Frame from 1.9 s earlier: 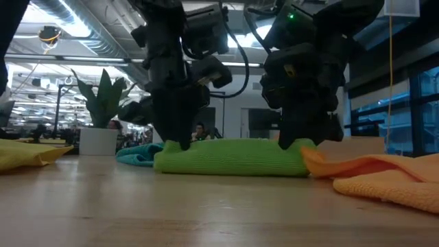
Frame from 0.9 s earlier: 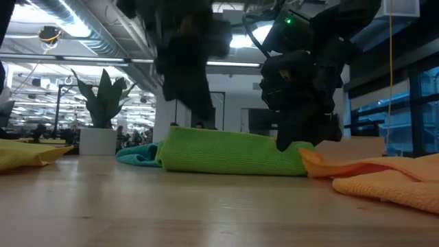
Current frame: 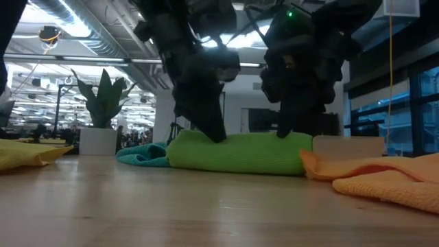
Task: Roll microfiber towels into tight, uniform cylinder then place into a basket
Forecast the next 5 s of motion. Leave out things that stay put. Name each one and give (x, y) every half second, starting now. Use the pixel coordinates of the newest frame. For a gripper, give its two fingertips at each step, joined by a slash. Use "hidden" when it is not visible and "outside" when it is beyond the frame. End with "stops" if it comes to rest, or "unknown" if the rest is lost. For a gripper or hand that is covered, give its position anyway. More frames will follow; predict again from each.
green microfiber towel: (239, 154) (244, 154) (245, 154) (244, 155) (243, 156) (242, 156) (244, 156) (249, 155) (252, 154) (259, 151) (254, 147)
robot's left gripper: (219, 144)/(222, 142) (223, 149)/(226, 148) (224, 149)/(227, 148) (223, 149)/(226, 148) (223, 150)/(226, 148) (223, 148)/(226, 146) (226, 111)/(229, 108) (218, 72)/(220, 68) (211, 38)/(212, 32) (209, 34)/(210, 28) (209, 35)/(210, 29)
robot's right gripper: (281, 134)/(291, 149) (274, 107)/(282, 123) (269, 107)/(273, 123) (259, 117)/(262, 129) (257, 141)/(261, 148) (259, 160)/(263, 164) (262, 163)/(266, 166) (278, 171)/(279, 172) (277, 167)/(277, 167) (274, 150)/(275, 150) (266, 147)/(267, 147)

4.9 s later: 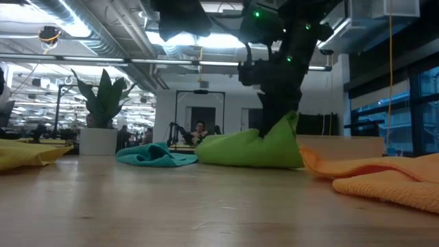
green microfiber towel: (254, 146) (252, 151) (249, 154) (245, 154) (245, 154) (241, 153) (251, 151) (266, 139) (263, 144) (260, 149) (260, 153)
robot's right gripper: (264, 140)/(264, 140) (273, 164)/(274, 164) (260, 157)/(266, 162) (243, 138)/(251, 145) (249, 158)/(257, 161) (252, 173)/(256, 175) (261, 155)/(261, 155) (270, 126)/(271, 126) (267, 158)/(268, 158) (264, 160)/(270, 162) (263, 155)/(273, 157)

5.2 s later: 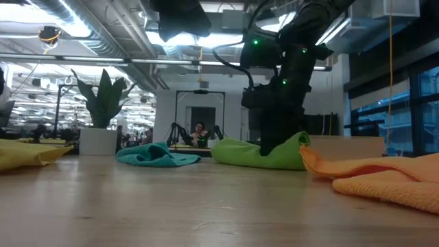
green microfiber towel: (261, 153) (261, 152) (261, 152) (267, 134) (279, 112) (292, 109) (292, 131) (291, 139) (291, 143) stops
robot's right gripper: (264, 156)/(274, 157) (272, 174)/(280, 173) (275, 168)/(275, 168) (273, 134)/(274, 133) (286, 107)/(287, 107) (292, 106)/(294, 106) (295, 135)/(296, 135) (301, 150)/(303, 150) (290, 147)/(295, 148) (278, 140)/(289, 144) (280, 125)/(291, 128)

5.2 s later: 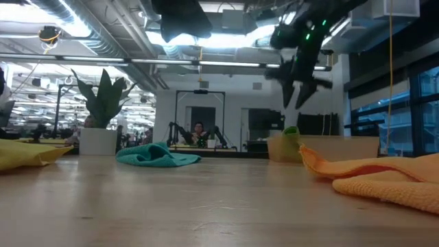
robot's left gripper: (210, 37)/(211, 31) (187, 53)/(189, 48) (157, 84)/(162, 81) (163, 133)/(168, 132) (166, 146)/(171, 147) (168, 146)/(172, 146) (175, 145)/(179, 146) (174, 146)/(177, 146) (169, 146)/(175, 147) (163, 154)/(168, 156) (157, 152)/(162, 155)
robot's right gripper: (284, 107)/(295, 109) (285, 60)/(291, 66) (298, 29)/(301, 42) (297, 19)/(300, 33) (299, 14)/(300, 28) stops

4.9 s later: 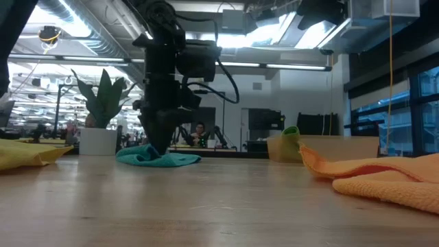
teal microfiber towel: (156, 156) (156, 156) (156, 156) (153, 155) (152, 155) (160, 136) (167, 122) (165, 122) (167, 120) stops
robot's left gripper: (157, 151)/(161, 155) (165, 147)/(168, 150) (156, 152)/(159, 156) (149, 148)/(152, 153) (149, 152)/(149, 152) (162, 102)/(162, 102) (163, 82)/(163, 82) (163, 79)/(163, 79) (169, 74)/(169, 74) (175, 71)/(175, 71) (180, 67)/(180, 67)
robot's right gripper: (300, 15)/(300, 28) (300, 15)/(300, 29) (300, 15)/(301, 28) (300, 15)/(301, 28) (300, 15)/(300, 28) (294, 23)/(292, 34) (239, 69)/(237, 77) (194, 77)/(196, 83) (174, 84)/(175, 92) (173, 76)/(172, 86) (176, 40)/(169, 55)

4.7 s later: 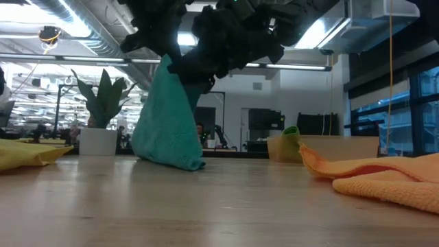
teal microfiber towel: (169, 119) (169, 118) (169, 118) (170, 118) (170, 118) (176, 118) (198, 113) (213, 105) (226, 96) (227, 115) (229, 134)
robot's left gripper: (181, 67)/(181, 67) (180, 67)/(180, 67) (180, 67)/(180, 67) (181, 66)/(181, 66) (182, 66)/(182, 66) (181, 67)/(181, 67) (181, 65)/(181, 65) (198, 49)/(198, 49) (198, 44)/(198, 44) (187, 73)/(187, 73) (171, 122)/(171, 122)
robot's right gripper: (170, 69)/(168, 78) (173, 43)/(167, 58) (176, 65)/(171, 77) (184, 84)/(177, 97) (187, 95)/(183, 103) (200, 122)/(200, 123) (240, 85)/(240, 85) (244, 65)/(244, 65) (244, 51)/(244, 51) (274, 99)/(274, 99) (288, 112)/(288, 113)

